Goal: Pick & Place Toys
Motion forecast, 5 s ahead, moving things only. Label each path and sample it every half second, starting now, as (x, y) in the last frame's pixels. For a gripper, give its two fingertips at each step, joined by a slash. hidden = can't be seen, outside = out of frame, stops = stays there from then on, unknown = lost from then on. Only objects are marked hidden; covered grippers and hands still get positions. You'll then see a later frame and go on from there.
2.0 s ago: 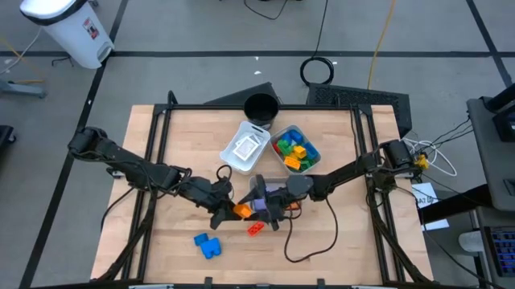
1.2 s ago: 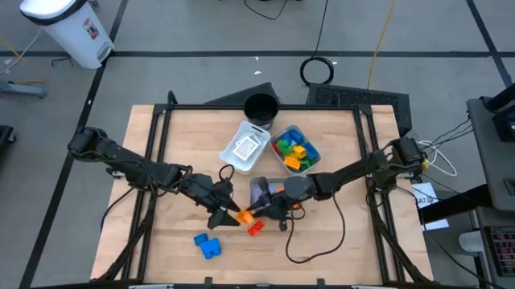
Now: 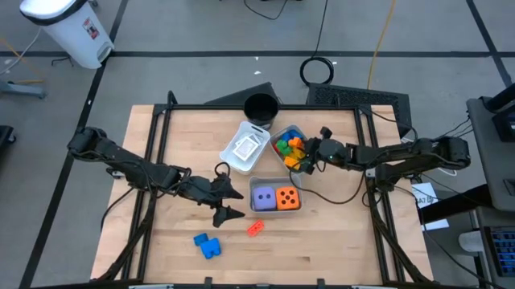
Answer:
red toy brick: (255, 229) (255, 229) (255, 229) (252, 229) (249, 229) (243, 227) (236, 224) (233, 221) (250, 204) (266, 191) (268, 190)
robot's left gripper: (244, 198)/(245, 215) (244, 198)/(245, 215) (248, 212)/(248, 231) (257, 235)/(255, 256) (242, 234)/(243, 253) (225, 215)/(230, 233) (225, 215)/(229, 232) (229, 219)/(230, 226) (253, 201)/(255, 210) (268, 187)/(270, 197) (270, 186)/(271, 195)
robot's right gripper: (298, 145)/(300, 143) (295, 148)/(301, 138) (294, 152)/(300, 139) (295, 155)/(300, 142) (295, 155)/(300, 142) (295, 155)/(300, 142) (295, 156)/(300, 143) (295, 156)/(300, 143) (289, 174)/(290, 159) (280, 199)/(277, 177) (270, 197)/(267, 181)

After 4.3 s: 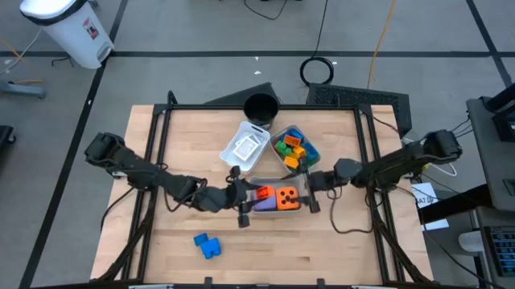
red toy brick: (265, 192) (267, 191) (269, 190) (273, 185) (289, 162) (298, 153) (297, 162) (295, 168) stops
large blue toy block: (211, 248) (211, 248) (211, 248) (211, 248) (211, 248) (211, 248) (211, 248) (211, 248) (211, 248) (218, 242) (239, 238)
small blue toy brick: (201, 239) (201, 239) (201, 239) (201, 239) (201, 239) (201, 239) (201, 239) (201, 239) hidden hidden (196, 225)
robot's left gripper: (265, 188)/(267, 197) (270, 185)/(271, 194) (270, 185)/(271, 195) (270, 184)/(272, 195) (264, 179)/(269, 198) (263, 178)/(269, 198) (263, 178)/(269, 198) (252, 200)/(255, 220) (221, 235)/(223, 255) (213, 238)/(216, 252) (248, 228)/(249, 235)
robot's right gripper: (284, 196)/(280, 179) (270, 200)/(267, 179) (269, 192)/(268, 186) (272, 188)/(271, 182) (285, 160)/(287, 155) (292, 155)/(295, 151) (290, 159)/(295, 149) (299, 169)/(300, 154) (301, 171)/(301, 156) (299, 172)/(300, 157) (294, 174)/(295, 159)

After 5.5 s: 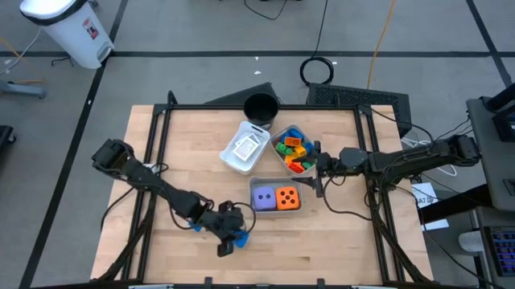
large blue toy block: (238, 238) (236, 232) (234, 226) (225, 224) (217, 221) (217, 220) (218, 218) (219, 218) (220, 216) (233, 213) (245, 206)
robot's left gripper: (242, 233)/(242, 240) (243, 232)/(240, 250) (232, 218)/(234, 236) (221, 213)/(224, 230) (213, 218)/(218, 234) (207, 213)/(214, 228) (211, 215)/(217, 231) (215, 212)/(220, 228) (218, 208)/(222, 224) (221, 207)/(224, 221) (247, 200)/(248, 216)
robot's right gripper: (292, 177)/(292, 161) (291, 177)/(291, 161) (291, 177)/(291, 161) (292, 177)/(292, 161) (292, 177)/(292, 161) (292, 177)/(291, 161) (292, 177)/(292, 161) (292, 177)/(292, 161) (292, 177)/(292, 161) (292, 177)/(292, 161) (285, 184)/(284, 169)

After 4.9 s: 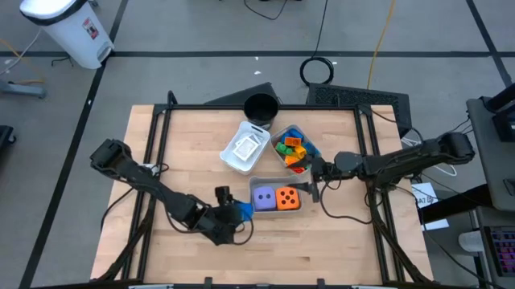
large blue toy block: (243, 211) (253, 185) (254, 182) (256, 182) (274, 169) (298, 150) (303, 152) (305, 156) stops
robot's left gripper: (242, 204)/(244, 220) (252, 177)/(254, 192) (254, 173)/(256, 188) (254, 172)/(258, 190) (252, 181)/(258, 202) (244, 175)/(253, 194) (249, 176)/(258, 195) (248, 186)/(254, 206) (190, 201)/(190, 221) (191, 210)/(187, 229) (195, 217)/(191, 228)
robot's right gripper: (288, 183)/(287, 167) (269, 187)/(268, 172) (255, 184)/(255, 171) (256, 184)/(255, 179) (273, 171)/(273, 166) (298, 153)/(300, 148) (299, 156)/(303, 149) stops

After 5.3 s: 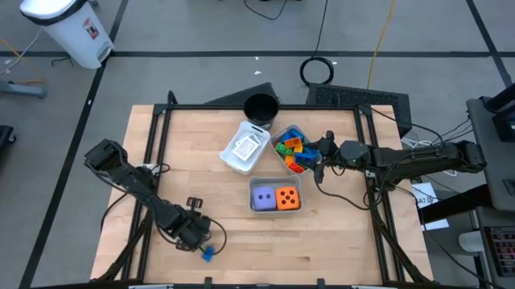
small blue toy brick: (208, 254) (212, 265) (212, 266) (215, 253) (219, 222) hidden hidden hidden (212, 216) (216, 214) (216, 214)
robot's left gripper: (201, 222)/(200, 227) (212, 235)/(212, 239) (213, 268)/(213, 268) (214, 251)/(214, 251) (217, 218)/(217, 218) (214, 216)/(218, 219) (213, 216)/(221, 226) (204, 217)/(213, 225) (206, 218)/(213, 225) (212, 220)/(220, 225) (214, 215)/(223, 219)

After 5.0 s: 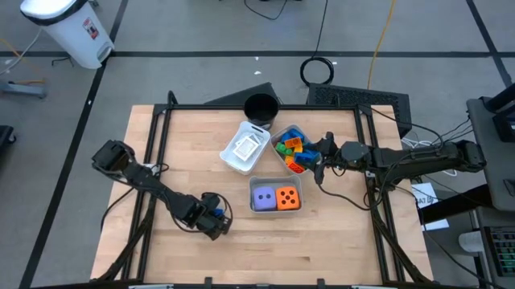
small blue toy brick: (216, 214) (216, 212) (226, 208) (238, 202) (255, 197) (265, 193) (278, 180) (291, 161) (302, 146) (306, 148) (308, 149)
robot's left gripper: (214, 215)/(223, 219) (207, 213)/(216, 218) (210, 208)/(215, 212) (227, 205)/(231, 211) (260, 194)/(263, 202) (267, 190)/(270, 198) (268, 190)/(271, 198) (266, 193)/(270, 211) (267, 194)/(271, 215) (268, 190)/(273, 211) (255, 184)/(256, 207)
robot's right gripper: (298, 159)/(302, 147) (298, 159)/(302, 147) (298, 159)/(302, 147) (296, 163)/(298, 150) (280, 180)/(279, 167) (273, 199)/(267, 182) (269, 196)/(266, 187) (273, 187)/(271, 182) (302, 144)/(304, 140) (301, 147)/(306, 140) (299, 153)/(305, 139)

